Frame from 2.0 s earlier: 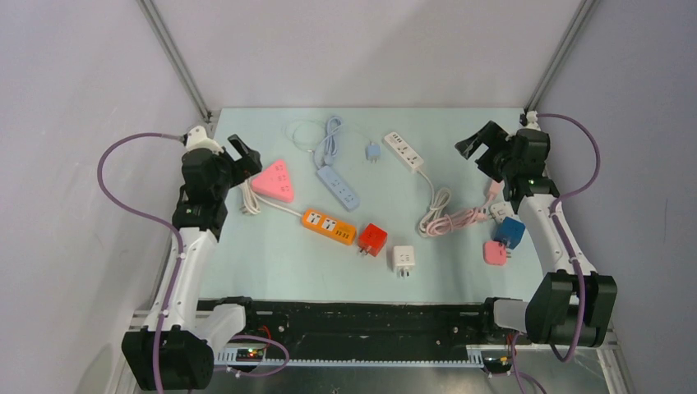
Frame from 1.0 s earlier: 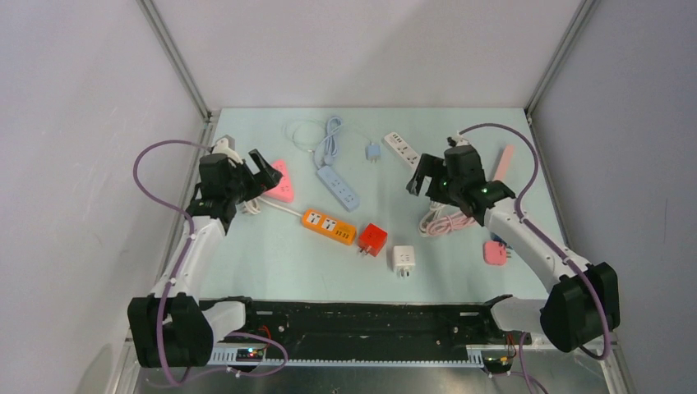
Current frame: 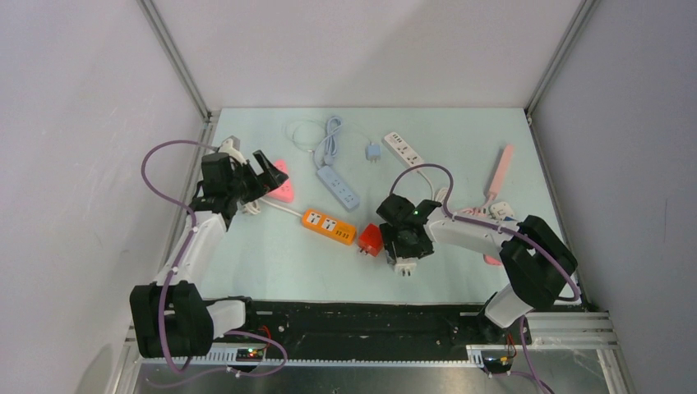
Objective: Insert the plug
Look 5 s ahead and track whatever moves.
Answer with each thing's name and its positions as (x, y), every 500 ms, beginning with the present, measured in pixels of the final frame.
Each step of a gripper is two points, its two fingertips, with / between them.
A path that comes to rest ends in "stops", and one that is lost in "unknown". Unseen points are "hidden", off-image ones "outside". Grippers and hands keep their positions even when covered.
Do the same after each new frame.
white cube plug adapter: (405, 259) (415, 217) (398, 172) (375, 138) (365, 138) (360, 133) (358, 134) (358, 140) (357, 163) (355, 173) (348, 177)
robot's left gripper: (263, 188)/(285, 176) (270, 188)/(292, 179) (318, 172)/(338, 179) (347, 152)/(366, 165) (347, 147)/(367, 159) (350, 144)/(371, 156) (351, 136)/(368, 141) (350, 141)/(365, 145) (356, 165)/(362, 175) (355, 173)/(356, 184) (343, 160)/(348, 173)
robot's right gripper: (394, 261)/(417, 256) (401, 229)/(422, 229) (389, 164)/(408, 168) (370, 132)/(384, 139) (360, 135)/(374, 142) (354, 134)/(368, 140) (351, 130)/(362, 141) (353, 129)/(371, 143) (359, 159)/(369, 149) (356, 179)/(360, 166) (352, 174)/(356, 167)

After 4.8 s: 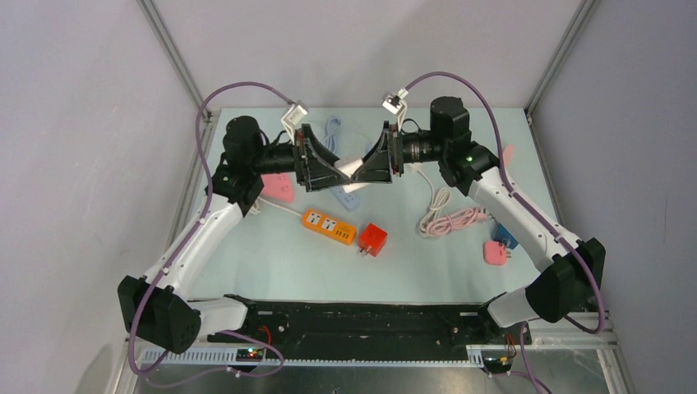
white cube plug adapter: (352, 174) (339, 185) (338, 190) (356, 187) (370, 185) (365, 188) (361, 191) (360, 191) stops
robot's left gripper: (346, 164)/(350, 178) (289, 171)/(312, 168) (282, 182)/(306, 176) (284, 187)/(307, 180) (284, 190)/(307, 183) (283, 196)/(305, 187) (283, 199)/(305, 189) stops
robot's right gripper: (353, 176)/(355, 168) (331, 180)/(345, 178) (330, 191)/(346, 194) (349, 188)/(366, 194) (364, 178)/(381, 186) (356, 182)/(372, 191) stops

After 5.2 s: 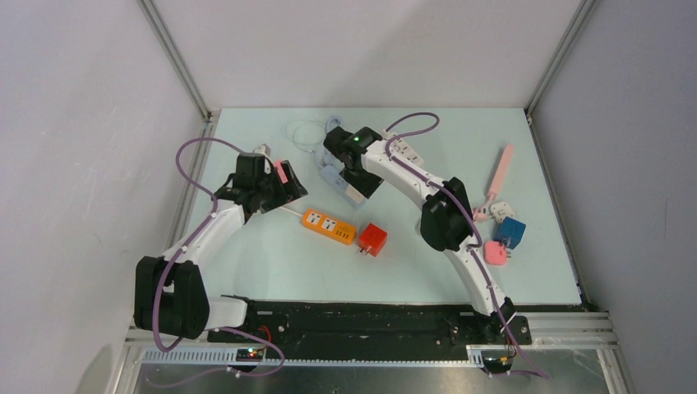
robot's left gripper: (283, 202)/(305, 192) (283, 203)/(305, 193) (283, 204)/(306, 193) (284, 205)/(306, 195) (283, 204)/(306, 194) (282, 204)/(305, 195) (280, 201)/(304, 191) (279, 199)/(303, 190) (325, 170)/(349, 179) (341, 176)/(361, 190) (344, 187)/(357, 197)
robot's right gripper: (355, 183)/(369, 195) (354, 185)/(367, 196) (353, 185)/(367, 195) (351, 184)/(365, 195) (351, 185)/(365, 196) (350, 186)/(364, 196) (341, 181)/(364, 196) (345, 165)/(370, 184) (389, 171)/(414, 184) (412, 175)/(438, 188) (418, 176)/(441, 189)

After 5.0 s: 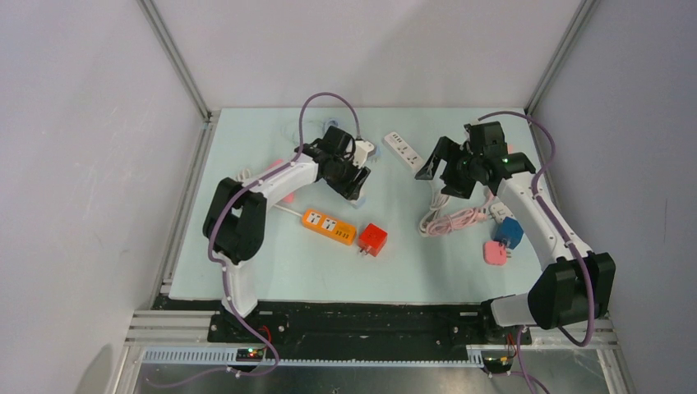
robot's left gripper: (345, 187)/(357, 197) (346, 187)/(358, 198) (346, 188)/(359, 199) (346, 188)/(358, 198) (346, 167)/(367, 183) (344, 177)/(363, 190) (350, 183)/(364, 191) (351, 185)/(365, 194) (352, 185)/(366, 193) (352, 186)/(367, 192) (352, 189)/(374, 202)

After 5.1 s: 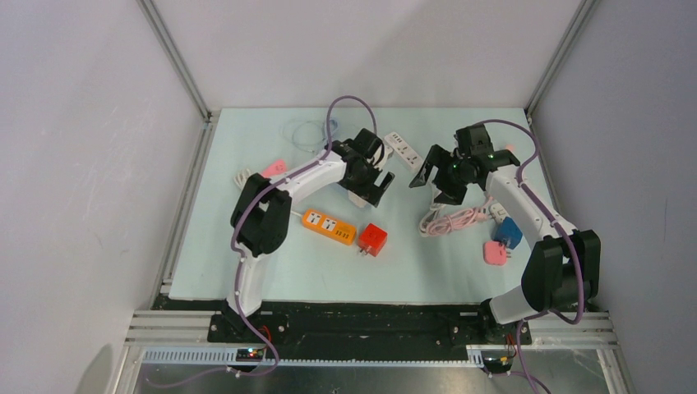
red cube plug adapter: (372, 239) (372, 239) (372, 239) (372, 239) (372, 239) (372, 239) (372, 239) (372, 239) (372, 239) (372, 239) (381, 204)
robot's left gripper: (354, 191)/(377, 205) (351, 181)/(375, 196) (349, 192)/(368, 206) (352, 195)/(365, 205) (352, 196)/(365, 207) (351, 194)/(367, 206) (352, 175)/(375, 192) (364, 202)/(389, 223) (358, 231)/(382, 249) (368, 237)/(383, 249) (381, 209)/(396, 223)

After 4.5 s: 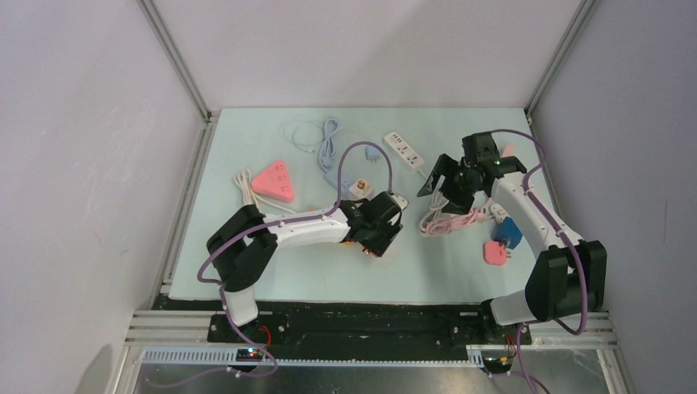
white cube plug adapter: (362, 193) (362, 193) (362, 193) (362, 193) (362, 193) (362, 193) (362, 193) (362, 193) (362, 193) (358, 200) (355, 209)
red cube plug adapter: (372, 239) (381, 203) (386, 172) (375, 168) (374, 170) (375, 162) (390, 131) (395, 144) (404, 126) (400, 137) (394, 149)
robot's left gripper: (368, 237)/(382, 249) (377, 219)/(392, 233) (376, 162)/(393, 179) (361, 155)/(377, 175) (364, 155)/(377, 178) (352, 145)/(375, 177) (312, 130)/(344, 140) (323, 164)/(348, 155) (330, 178)/(352, 166) (334, 180)/(349, 173) (349, 180)/(360, 178)
robot's right gripper: (420, 194)/(442, 209) (420, 182)/(439, 197) (417, 123)/(434, 133) (380, 134)/(400, 132) (364, 158)/(381, 153) (361, 162)/(372, 160) (387, 124)/(391, 122) (394, 142)/(385, 134) (404, 132)/(398, 127) (400, 129)/(403, 124) (397, 137)/(403, 129)

